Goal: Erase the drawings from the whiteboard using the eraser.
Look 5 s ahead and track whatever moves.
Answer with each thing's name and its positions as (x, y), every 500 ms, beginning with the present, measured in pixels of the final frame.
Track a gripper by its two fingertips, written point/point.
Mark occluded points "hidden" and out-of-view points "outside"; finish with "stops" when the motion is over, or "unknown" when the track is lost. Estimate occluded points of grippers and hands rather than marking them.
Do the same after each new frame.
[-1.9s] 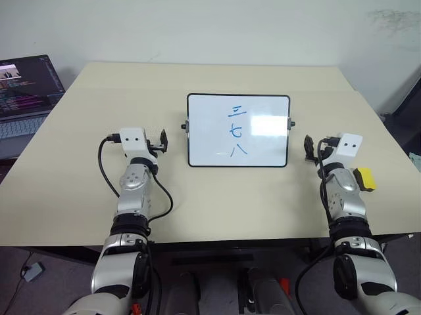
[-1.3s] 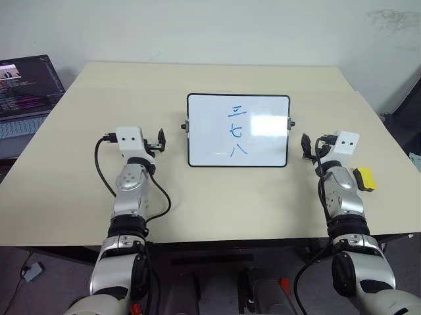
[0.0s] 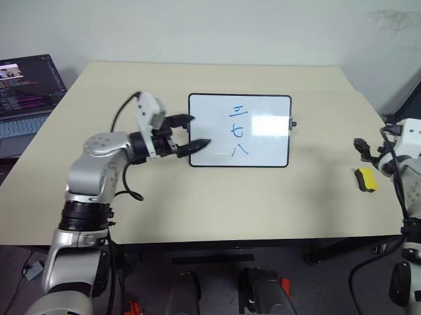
yellow and black eraser: (364, 179) (364, 179) (364, 179) (364, 179) (367, 178) (350, 157) (321, 122) (288, 90) (254, 96) (247, 96) (247, 95)
left gripper: (211, 140)/(195, 117) (264, 163)/(250, 140) (264, 168)/(251, 145) (262, 169)/(249, 146) (260, 169)/(247, 146) (246, 159)/(231, 136) (223, 142)/(205, 122) (205, 129)/(184, 111) (207, 136)/(187, 118) (209, 139)/(189, 121) (210, 142)/(191, 122)
right gripper: (355, 139)/(388, 129) (370, 159)/(403, 147) (361, 167)/(394, 156) (355, 170)/(385, 162) (357, 170)/(375, 168) (339, 150)/(356, 148) (310, 116)/(326, 114) (278, 85)/(294, 83) (244, 93)/(260, 90) (237, 94)/(253, 90) (237, 93)/(252, 89)

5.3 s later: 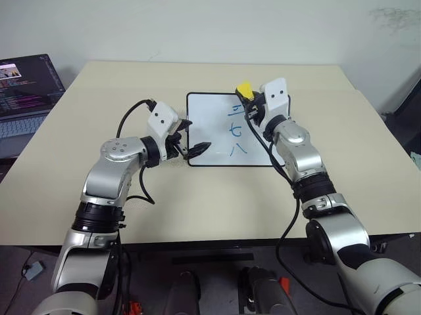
yellow and black eraser: (247, 94) (249, 97) (250, 101) (239, 104) (230, 107) (249, 102) (246, 106) (245, 107) (238, 111) (230, 115) (242, 114)
left gripper: (211, 143)/(193, 123) (208, 147)/(191, 124) (208, 149)/(191, 126) (207, 153)/(191, 130) (207, 154)/(190, 131) (207, 154)/(191, 131) (208, 154)/(192, 131) stops
right gripper: (237, 93)/(252, 89) (238, 94)/(253, 91) (241, 100)/(255, 96) (230, 106)/(243, 100) (221, 109)/(234, 102) (240, 104)/(253, 98) (237, 108)/(250, 102) (237, 110)/(249, 102) (229, 114)/(241, 106) (221, 118)/(233, 111) (233, 117)/(245, 109)

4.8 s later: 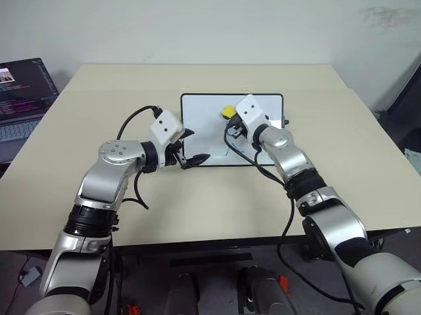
yellow and black eraser: (233, 116) (255, 112) (235, 115) (214, 120) (232, 113) (234, 112) (224, 117) (238, 112) (228, 114) (224, 115) (240, 108)
right gripper: (224, 119)/(236, 111) (247, 115)/(259, 107) (227, 118)/(238, 111) (206, 123)/(217, 115) (224, 116)/(236, 108) (226, 115)/(237, 106) (216, 121)/(227, 112) (230, 115)/(241, 106) (220, 117)/(232, 108) (217, 120)/(227, 110) (233, 113)/(243, 103)

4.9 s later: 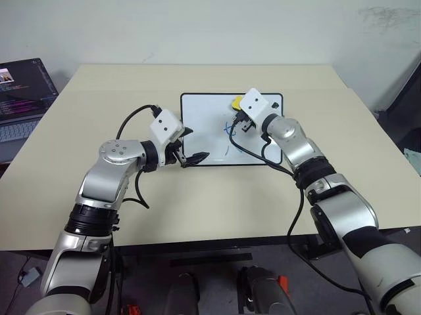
yellow and black eraser: (243, 106) (228, 115) (230, 114) (238, 109) (248, 116) (262, 129) (274, 136) (273, 131) (259, 132) (252, 136) (239, 132)
left gripper: (210, 153)/(193, 131) (210, 153)/(193, 131) (210, 153)/(193, 131) (210, 153)/(193, 131) (205, 157)/(189, 135) (196, 164)/(181, 142) (190, 171)/(175, 148) (190, 172)/(176, 149) (191, 172)/(177, 149) stops
right gripper: (236, 111)/(246, 101) (221, 119)/(231, 109) (223, 118)/(233, 108) (231, 114)/(241, 104) (240, 121)/(250, 111) (255, 133)/(264, 122) (266, 140)/(275, 130) (265, 135)/(275, 124) (251, 136)/(261, 125) (245, 140)/(253, 130) (232, 137)/(239, 125)

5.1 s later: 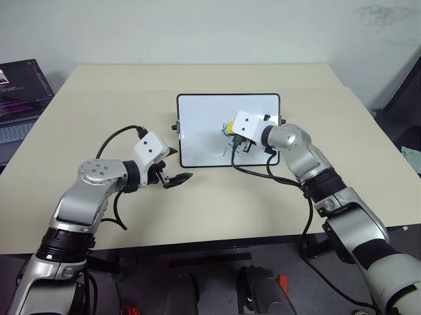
yellow and black eraser: (236, 131) (241, 127) (241, 130) (230, 131) (237, 133) (241, 135) (226, 128) (230, 127) (232, 130) (226, 128) hidden
right gripper: (230, 136)/(236, 124) (234, 132)/(241, 121) (235, 135)/(241, 123) (224, 136)/(230, 124) (231, 138)/(237, 126) (234, 140)/(240, 128) (219, 133)/(225, 121) (223, 133)/(229, 120) (225, 135)/(231, 122) (220, 133)/(225, 120) (206, 127)/(210, 115)

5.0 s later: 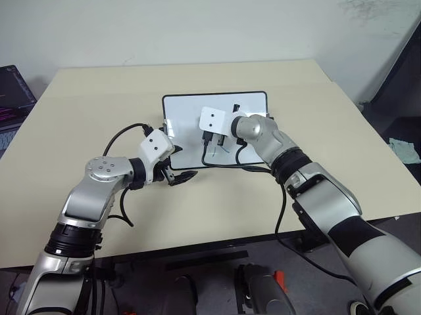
yellow and black eraser: hidden (237, 127) hidden hidden hidden hidden hidden (237, 116) (250, 126) (265, 137) (266, 137)
right gripper: (206, 127)/(210, 115) (227, 132)/(232, 119) (230, 132)/(235, 119) (219, 127)/(225, 115) (205, 124)/(210, 112) (212, 126)/(215, 114) (223, 126)/(226, 113) (230, 123)/(233, 110) (244, 132)/(249, 119) (259, 142)/(265, 130) (260, 142)/(266, 131)

